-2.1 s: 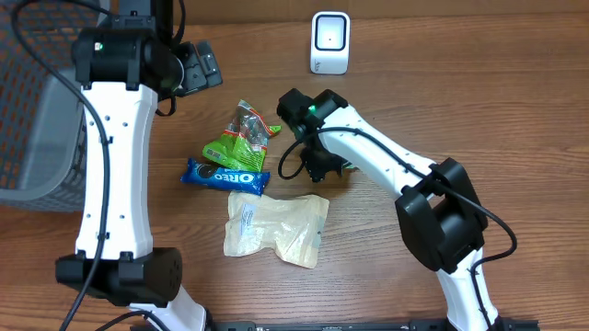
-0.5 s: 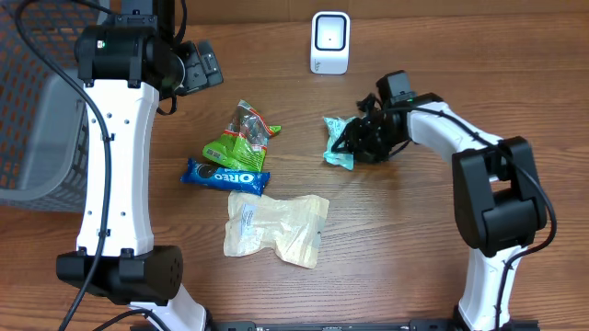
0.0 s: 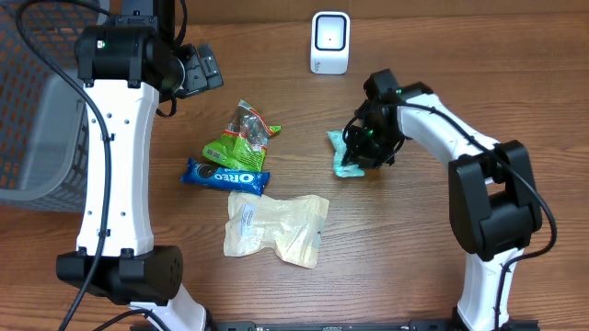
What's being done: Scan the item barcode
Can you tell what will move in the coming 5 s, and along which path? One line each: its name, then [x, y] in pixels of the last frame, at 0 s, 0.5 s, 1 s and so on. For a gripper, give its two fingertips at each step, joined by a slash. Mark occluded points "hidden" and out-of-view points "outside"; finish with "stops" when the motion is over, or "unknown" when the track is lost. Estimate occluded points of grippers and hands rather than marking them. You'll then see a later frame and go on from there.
small teal packet: [346, 154] [333, 131] [317, 134] [313, 131] [311, 132] [308, 124] [316, 121] [331, 130] [339, 140] stops
robot's right gripper: [347, 164]/[353, 165] [340, 146]/[345, 141] [332, 147]/[336, 141] [338, 141]/[340, 132] [337, 141]/[339, 132] [323, 138]/[325, 131] [330, 135]/[334, 131] [338, 145]/[343, 143] [326, 158]/[361, 144] [370, 86]/[405, 94] [368, 130]/[384, 145]

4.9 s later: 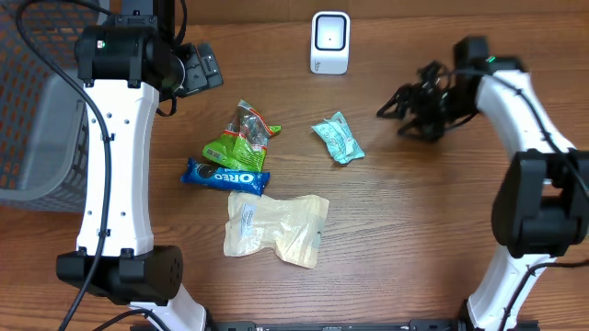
small teal packet: [339, 139] [339, 139] [337, 138] [335, 138] [329, 138] [329, 138] [327, 136] [324, 132] [323, 131] [307, 104] [334, 34]
robot's right gripper: [375, 119]/[393, 134] [354, 141]/[368, 160] [347, 139]/[353, 147] [356, 145]/[356, 145] [335, 111]/[359, 112] [298, 136]/[322, 127] [305, 147]/[325, 135] [321, 154]/[340, 141] [334, 147]/[334, 146] [312, 125]/[313, 124] [349, 29]/[349, 29]

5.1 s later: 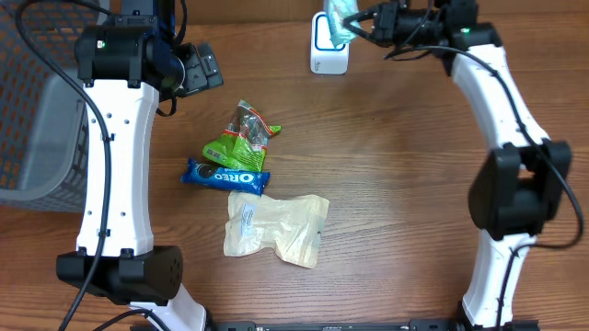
small teal packet: [341, 18] [317, 42] [339, 32] [333, 31] [325, 29] [318, 26] [380, 9] [421, 16] [443, 44] [500, 77] [524, 150]
robot's right gripper: [341, 26]/[342, 26] [325, 51]/[325, 51] [343, 42]/[343, 43] [339, 43]/[339, 44] [329, 43]/[329, 43] [324, 33]/[324, 33] [390, 7]/[390, 8] [435, 11]/[435, 11] [434, 64]/[434, 65] [507, 87]/[508, 87] [521, 162]/[522, 163]

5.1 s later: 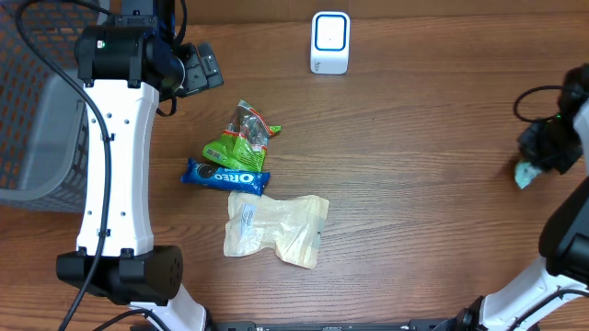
beige snack pouch: [276, 227] [276, 227] [276, 227] [276, 227] [275, 228] [275, 229] [279, 234] [292, 219] [310, 176] [327, 155] [333, 168]
robot's right gripper: [526, 159]/[535, 165] [471, 120]/[498, 148] [360, 151]/[387, 153] [287, 220]/[309, 193] [259, 234]/[270, 198] [264, 240]/[273, 206] [263, 227]/[265, 222] [277, 213]/[277, 213] [327, 146]/[327, 146] [332, 133]/[332, 133] [344, 145]/[355, 148]

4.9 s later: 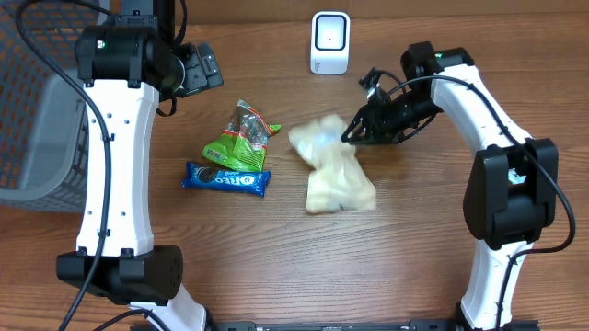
beige snack pouch: [333, 166] [334, 173] [333, 174] [332, 176] [350, 167] [368, 158] [360, 169] [346, 185] [347, 184] [344, 177] [345, 176]
robot's left gripper: [159, 95]/[210, 75] [159, 95]/[210, 75] [159, 95]/[210, 75] [159, 95]/[210, 75] [159, 95]/[210, 75] [159, 95]/[210, 75] [159, 95]/[210, 75] [159, 95]/[210, 75] [159, 85]/[209, 66] [192, 77]/[227, 62] [239, 97]/[270, 86]
robot's right gripper: [343, 141]/[349, 142] [333, 162]/[365, 159] [339, 181]/[359, 181] [351, 182]/[352, 182] [404, 147]/[406, 146] [400, 164]/[402, 163] [375, 193]/[380, 187] [384, 183]/[384, 183] [401, 132]/[440, 142] [391, 160]/[417, 167] [357, 171]/[377, 169]

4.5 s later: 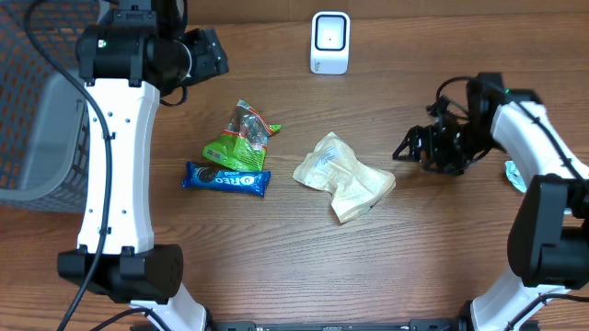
beige snack pouch: [344, 177] [345, 176] [345, 175] [381, 134] [373, 131] [356, 154] [359, 155] stops
robot's left gripper: [188, 76]/[224, 60] [238, 97]/[270, 86] [240, 97]/[272, 86] [240, 97]/[273, 86] [223, 93]/[260, 80] [196, 90]/[232, 73] stops
robot's right gripper: [392, 159]/[419, 167] [360, 169]/[380, 166] [363, 186]/[363, 186] [419, 132]/[420, 132] [393, 154]/[394, 154] [349, 182]/[357, 176] [327, 168]/[350, 161] [387, 137]/[411, 147] [372, 152]/[396, 163] [371, 167]/[393, 175] [373, 120]/[403, 113]

